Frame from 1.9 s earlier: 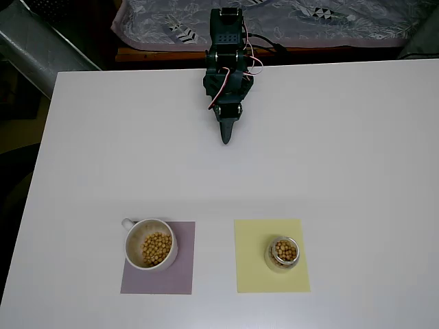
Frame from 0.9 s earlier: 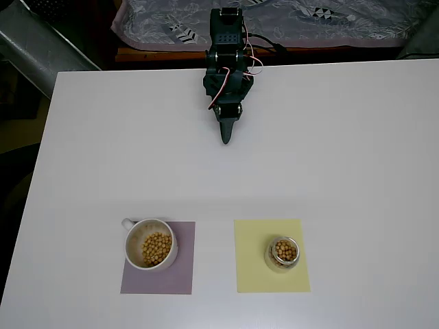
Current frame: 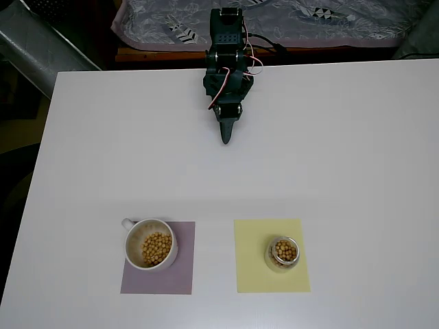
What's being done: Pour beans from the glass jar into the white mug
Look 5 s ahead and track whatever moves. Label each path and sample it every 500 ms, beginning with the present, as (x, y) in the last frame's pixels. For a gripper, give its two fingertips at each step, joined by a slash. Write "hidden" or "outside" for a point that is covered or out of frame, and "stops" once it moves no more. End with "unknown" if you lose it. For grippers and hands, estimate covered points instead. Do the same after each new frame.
gripper: (225, 145)/(225, 145) (225, 145)/(225, 145) (225, 145)/(225, 145) (225, 145)/(225, 145) (225, 145)/(225, 145) (225, 145)/(225, 145) (225, 145)/(225, 145) (214, 143)/(228, 155) (202, 143)/(242, 150) (220, 164)/(273, 164) (232, 207)/(290, 204)

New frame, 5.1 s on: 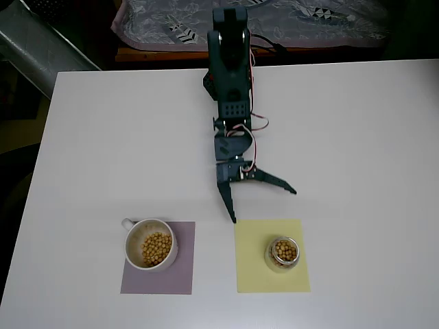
glass jar of beans: (283, 254) (283, 254) (283, 254) (283, 254) (284, 253) (269, 250) (239, 244) (214, 241) (204, 243) (191, 249) (194, 249)
gripper: (236, 214)/(294, 210) (246, 244)/(301, 238) (252, 255)/(304, 247) (268, 264)/(309, 256) (274, 267)/(302, 261) (263, 266)/(292, 261) (225, 257)/(253, 256) (199, 253)/(223, 254) (193, 255)/(212, 257) (180, 260)/(194, 264) (182, 259)/(190, 265)

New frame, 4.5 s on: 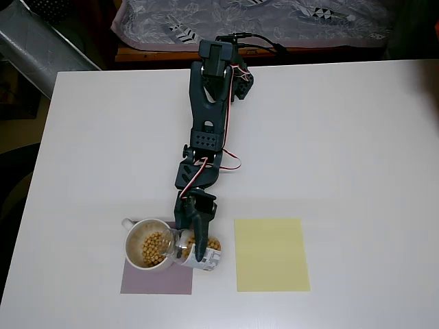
glass jar of beans: (191, 249) (194, 249) (195, 249) (193, 249) (191, 248) (186, 249) (182, 250) (179, 251) (175, 252) (182, 253) (184, 254)
gripper: (180, 260)/(194, 264) (182, 259)/(190, 265) (186, 259)/(192, 265) (186, 258)/(188, 264) (186, 257)/(186, 265) (183, 258)/(177, 265) (179, 258)/(171, 265) (179, 258)/(168, 266) (178, 259)/(164, 266) (184, 260)/(169, 267) (187, 261)/(171, 269)

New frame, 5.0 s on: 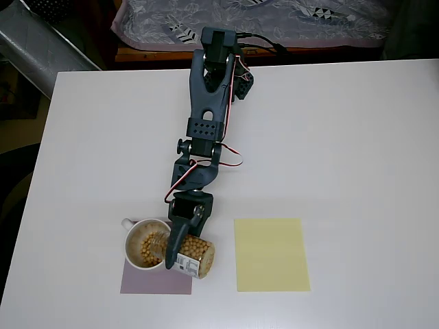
glass jar of beans: (184, 254) (183, 257) (183, 257) (192, 255) (231, 241) (266, 216) (285, 231) (286, 249) stops
gripper: (187, 261)/(171, 269) (186, 263)/(170, 271) (186, 264)/(170, 272) (187, 264)/(184, 275) (222, 251)/(245, 258) (254, 225)/(282, 222) (272, 244)/(299, 238) (275, 264)/(302, 258) (273, 263)/(322, 251) (265, 246)/(327, 233) (229, 195)/(282, 188)

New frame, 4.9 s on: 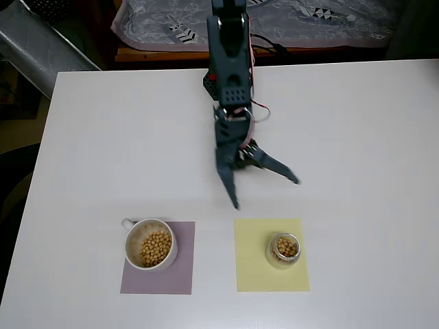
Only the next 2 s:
gripper: (241, 206)/(298, 197) (207, 168)/(239, 162) (219, 159)/(228, 161) (228, 154)/(228, 155) (228, 154)/(228, 154)

